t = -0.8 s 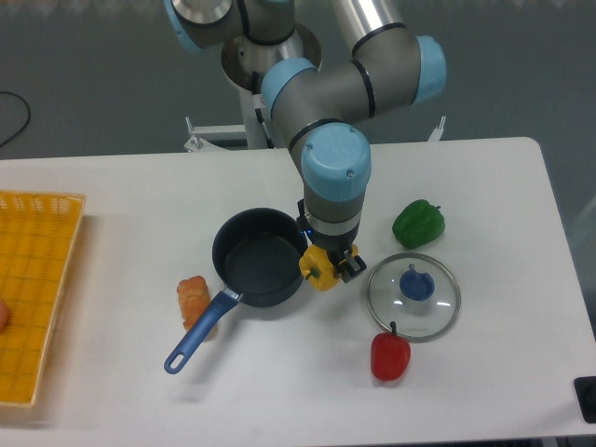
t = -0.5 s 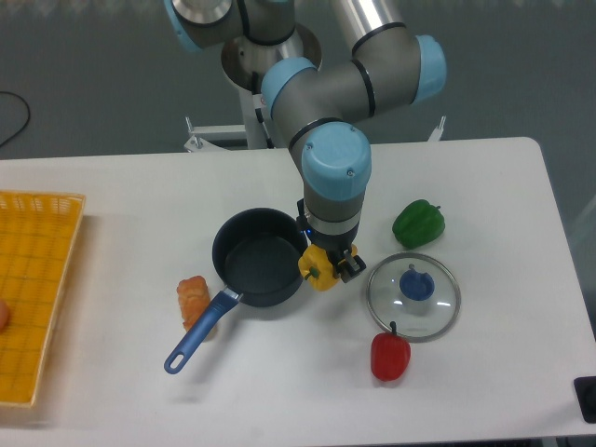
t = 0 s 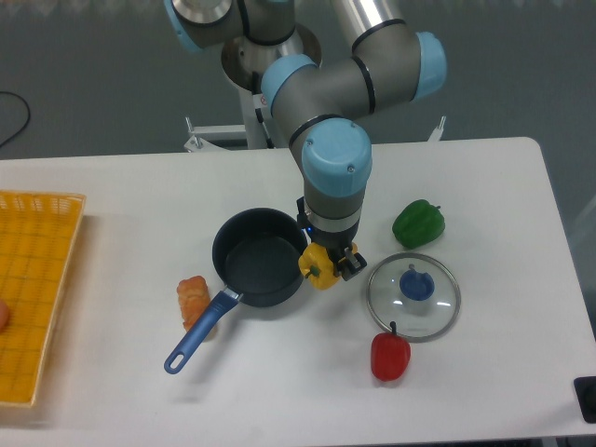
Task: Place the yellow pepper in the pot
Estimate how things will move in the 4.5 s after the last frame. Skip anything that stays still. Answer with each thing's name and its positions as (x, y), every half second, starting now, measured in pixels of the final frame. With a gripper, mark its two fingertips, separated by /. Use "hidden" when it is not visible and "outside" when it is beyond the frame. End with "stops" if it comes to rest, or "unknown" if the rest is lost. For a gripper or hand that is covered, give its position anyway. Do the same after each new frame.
yellow pepper: (324, 264) (304, 265) (272, 254) (266, 248) (260, 242) (259, 245) (259, 246) (259, 246) (260, 249) (262, 255)
gripper: (336, 268)/(321, 249) (330, 270)/(315, 251) (279, 258)/(265, 238) (271, 242)/(259, 222) (261, 251)/(250, 231) (260, 255)/(248, 234) (260, 256)/(248, 234) (260, 257)/(248, 235) (261, 259)/(247, 234) (263, 264)/(244, 229)

